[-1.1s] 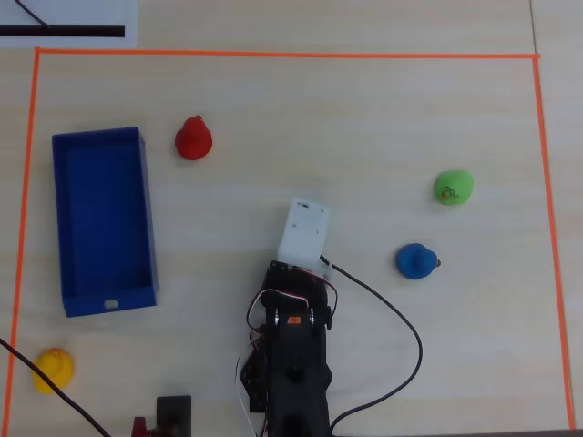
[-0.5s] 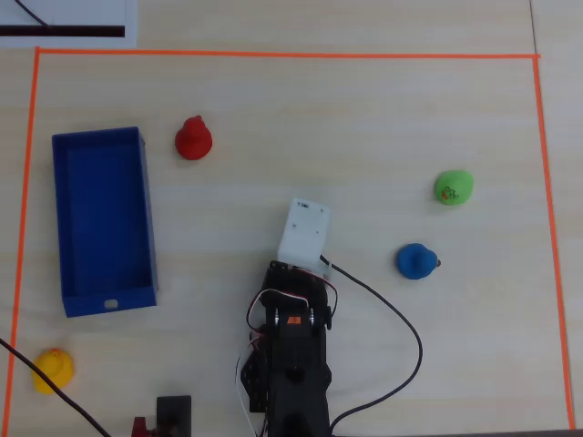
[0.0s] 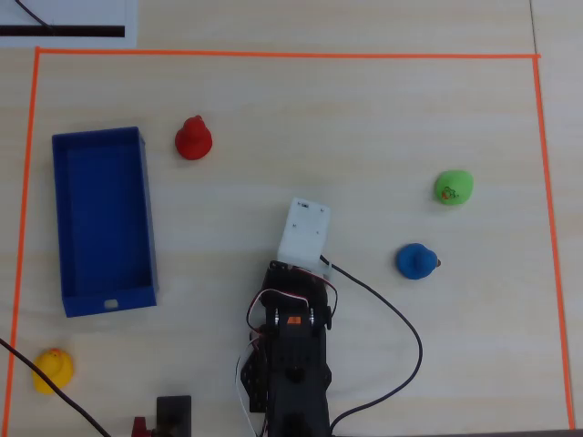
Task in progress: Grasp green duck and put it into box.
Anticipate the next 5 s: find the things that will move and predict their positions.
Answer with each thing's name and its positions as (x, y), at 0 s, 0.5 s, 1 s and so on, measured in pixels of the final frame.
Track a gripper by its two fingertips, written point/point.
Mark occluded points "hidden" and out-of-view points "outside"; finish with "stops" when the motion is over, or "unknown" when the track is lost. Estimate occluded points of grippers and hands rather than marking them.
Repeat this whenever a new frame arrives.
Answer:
black robot gripper: (297, 239)/(303, 241) (297, 239)/(303, 241) (297, 239)/(303, 241) (298, 239)/(304, 241) (361, 204)/(378, 220) (465, 144)/(498, 184) (462, 147)/(497, 185) (448, 157)/(484, 191) (441, 162)/(476, 193) (436, 169)/(470, 196) (450, 169)/(469, 187)

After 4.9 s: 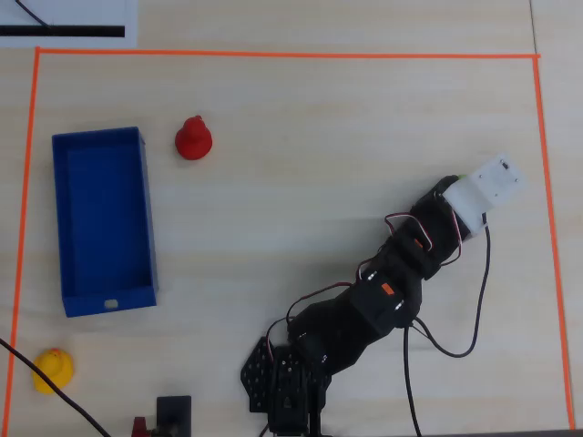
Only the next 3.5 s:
green duck: (461, 190) (445, 147) hidden hidden (90, 264) (116, 267) stops
black robot gripper: (455, 178)/(472, 195) (433, 137)/(456, 154) (206, 184)/(229, 192) (84, 231)/(108, 234) (103, 194)/(143, 202) (251, 161)/(288, 166) (288, 195)/(309, 208) (295, 239)/(302, 241)

